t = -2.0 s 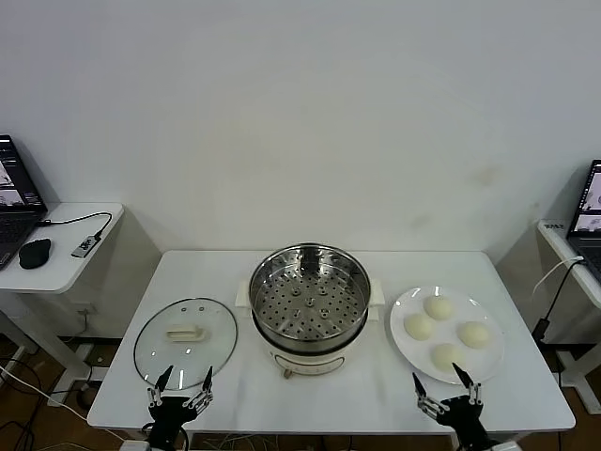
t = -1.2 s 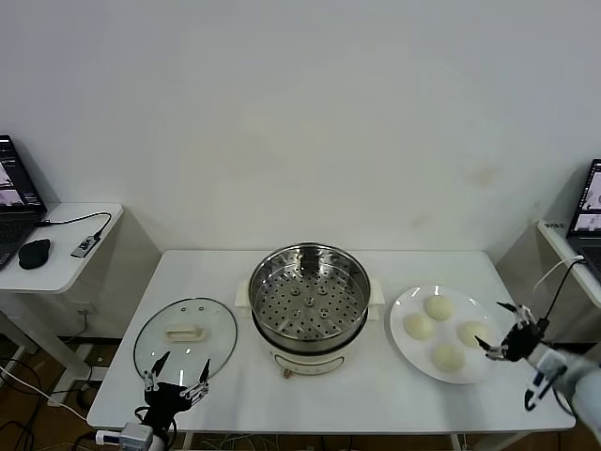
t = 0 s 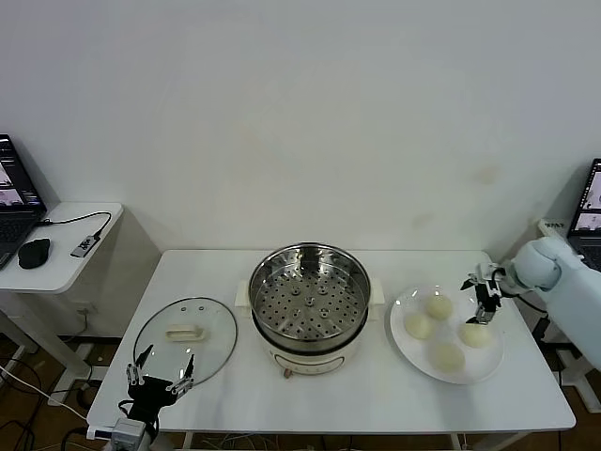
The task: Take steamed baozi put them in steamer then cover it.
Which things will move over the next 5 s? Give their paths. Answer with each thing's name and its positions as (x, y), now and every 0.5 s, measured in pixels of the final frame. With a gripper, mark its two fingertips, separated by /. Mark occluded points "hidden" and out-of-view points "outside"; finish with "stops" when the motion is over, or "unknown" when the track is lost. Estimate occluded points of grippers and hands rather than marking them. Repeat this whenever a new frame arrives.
white baozi: (439, 307) (439, 307) (439, 307) (439, 307) (439, 303) (441, 272) (389, 245) (330, 252) (306, 264) (305, 273) (305, 274)
robot's left gripper: (153, 347)/(194, 357) (150, 346)/(191, 356) (150, 346)/(191, 356) (150, 346)/(190, 356) (150, 346)/(191, 356) (155, 345)/(195, 355) (149, 342)/(190, 351) (142, 341)/(183, 349) stops
robot's right gripper: (461, 292)/(465, 323) (447, 296)/(451, 325) (445, 296)/(448, 323) (443, 301)/(445, 322) (447, 292)/(449, 312) (439, 255)/(444, 277) (375, 233)/(383, 256) (319, 247)/(334, 265) (300, 262)/(320, 274) (298, 270)/(322, 280) (304, 250)/(333, 270)

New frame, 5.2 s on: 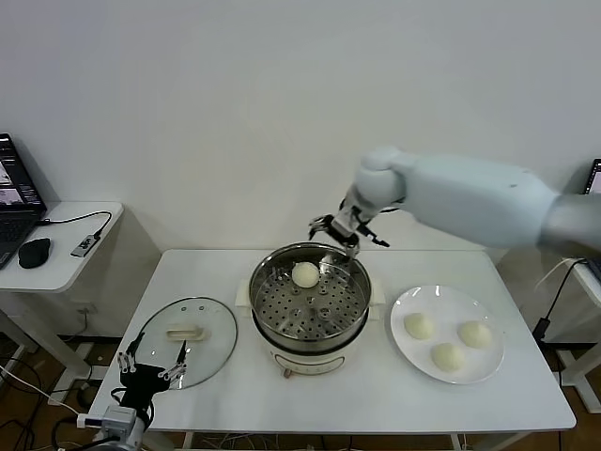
white baozi: (419, 326) (419, 326) (419, 326) (419, 326) (419, 326) (420, 323) (414, 308) (397, 275) (347, 268) (297, 281) (281, 293)
robot's left gripper: (144, 335)/(186, 343) (147, 329)/(188, 338) (140, 330)/(181, 339) (135, 332)/(177, 340) (134, 332)/(176, 340) (134, 332)/(176, 340) (135, 330)/(177, 338) (140, 325)/(181, 334) (135, 324)/(177, 332) (131, 323)/(173, 331) (130, 322)/(173, 330)
robot's right gripper: (327, 239)/(353, 265) (413, 253)/(428, 288) (439, 287)/(448, 322) (433, 307)/(439, 340) (422, 313)/(427, 344) (421, 317)/(425, 340) (431, 302)/(434, 323) (411, 259)/(413, 283) (343, 254)/(344, 277) (298, 277)/(299, 300) (284, 286)/(285, 309)

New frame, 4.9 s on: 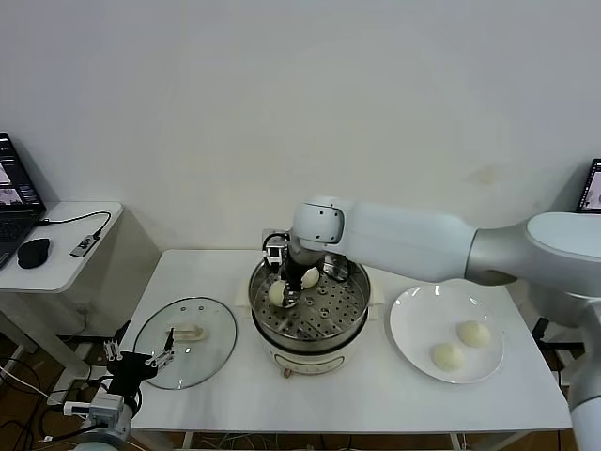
white baozi: (448, 356) (448, 356) (448, 356) (448, 356) (448, 356) (448, 356) (448, 352) (449, 342) (443, 323) (407, 264) (344, 271)
robot's right gripper: (286, 285)/(286, 308) (287, 278)/(290, 311) (357, 263)/(366, 298) (436, 291)/(449, 328) (455, 324)/(466, 361) (453, 337)/(464, 372) (450, 343)/(458, 372) (448, 347)/(453, 367) (453, 317)/(457, 335) (420, 251)/(423, 269) (340, 262)/(349, 280)

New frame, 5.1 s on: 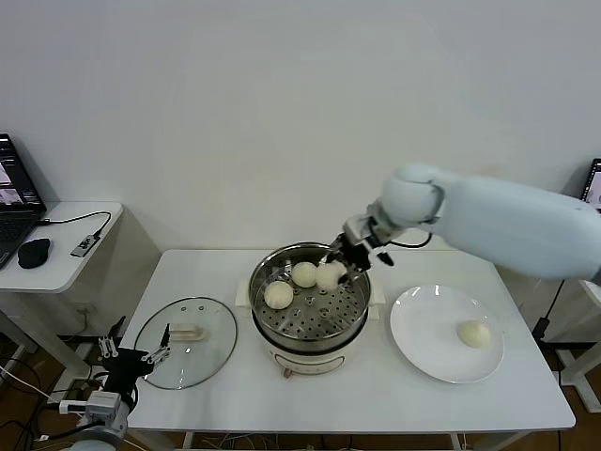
white baozi: (330, 275) (308, 302) (307, 314) stops
white baozi: (474, 334) (474, 334) (474, 334) (474, 334) (474, 334) (474, 334) (474, 334) (474, 334) (474, 334) (474, 327) (461, 292)
robot's left gripper: (126, 318)/(170, 326) (122, 319)/(166, 326) (119, 320)/(164, 327) (118, 317)/(163, 324) (122, 310)/(166, 318) (135, 309)/(177, 319) (133, 313)/(176, 322) (131, 315)/(174, 324) (132, 316)/(174, 325) (131, 316)/(174, 325) (135, 311)/(178, 321)
robot's right gripper: (330, 269)/(340, 286) (304, 298)/(320, 310) (299, 309)/(321, 320) (301, 299)/(335, 316) (373, 261)/(398, 292) (468, 286)/(479, 323) (493, 312)/(500, 347) (488, 319)/(491, 351) (480, 325)/(482, 350) (480, 328)/(481, 347) (474, 289)/(474, 309)

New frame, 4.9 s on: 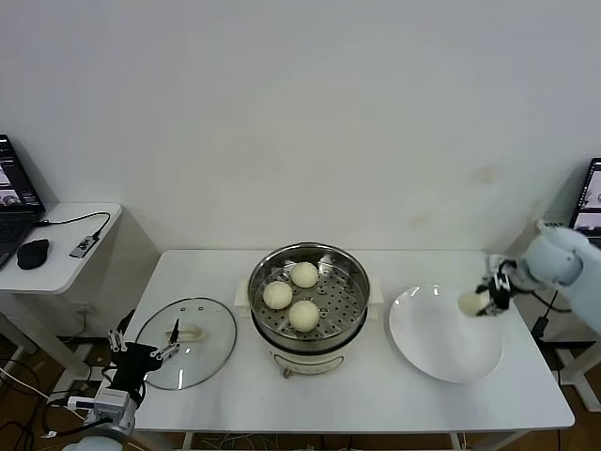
white baozi: (472, 303) (414, 251) (351, 262) (332, 288) stops
robot's left gripper: (134, 312)/(178, 321) (136, 311)/(179, 321) (132, 311)/(176, 319) (126, 311)/(171, 319) (126, 311)/(170, 319) (130, 312)/(173, 320) (141, 314)/(183, 323) (152, 316)/(194, 325) (150, 305)/(189, 320) (165, 319)/(184, 342) (179, 322)/(186, 346)
robot's right gripper: (480, 300)/(481, 320) (428, 245)/(428, 267) (363, 252)/(363, 273) (342, 278)/(341, 299) (340, 282)/(340, 303) (349, 264)/(347, 297) (357, 251)/(347, 286) (370, 225)/(342, 255) (491, 263)/(448, 271) (572, 324)/(523, 317) (599, 358)/(548, 345)

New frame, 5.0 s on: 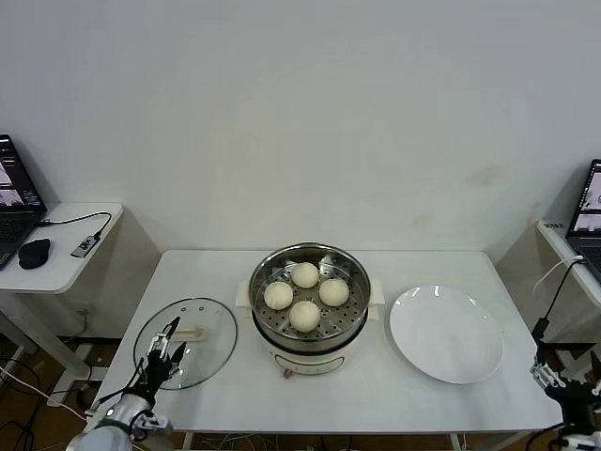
glass lid with cream handle: (186, 343) (186, 343) (186, 343) (186, 343) (171, 326) (177, 310) (218, 299) (260, 288) (288, 283) (298, 286) (308, 290)
robot's left gripper: (179, 322)/(186, 346) (183, 307)/(189, 331) (180, 303)/(186, 324) (184, 311)/(186, 319) (180, 307)/(181, 309) (153, 269)/(154, 271) (189, 242)/(190, 244) (252, 241)/(252, 243) (294, 247)/(294, 250) (310, 251)/(310, 254) (313, 253)/(313, 256)
robot's right gripper: (599, 358)/(548, 345) outside/(553, 357) outside/(550, 361) (596, 374)/(545, 361) (589, 368)/(538, 358) (566, 357)/(517, 353) (543, 355)/(496, 352) (528, 356)/(483, 354) (519, 357)/(475, 356) (515, 358)/(471, 357) (513, 357)/(469, 357)

